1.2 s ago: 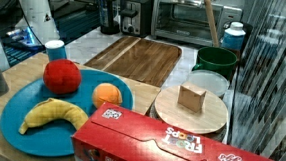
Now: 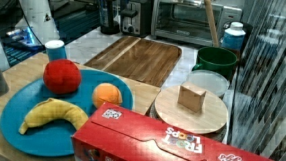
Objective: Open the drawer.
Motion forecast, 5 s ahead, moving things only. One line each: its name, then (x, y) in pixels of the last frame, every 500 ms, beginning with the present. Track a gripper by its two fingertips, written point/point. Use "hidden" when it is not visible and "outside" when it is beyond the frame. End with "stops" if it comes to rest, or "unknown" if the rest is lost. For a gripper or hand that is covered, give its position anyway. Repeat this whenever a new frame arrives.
black robot gripper: outside outside (99, 32)/(112, 25) (101, 40)/(115, 31) (105, 53)/(120, 42) (109, 66)/(124, 53) (110, 72)/(125, 59) (106, 78)/(120, 65) (98, 83)/(113, 72) (101, 82)/(116, 71) (106, 79)/(122, 69)

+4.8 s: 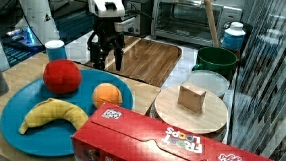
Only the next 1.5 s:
wooden drawer: hidden hidden (105, 82) (117, 70)
black robot gripper: (103, 80)/(118, 70) (110, 77)/(127, 68) (119, 69)/(136, 62) (131, 58)/(146, 51)

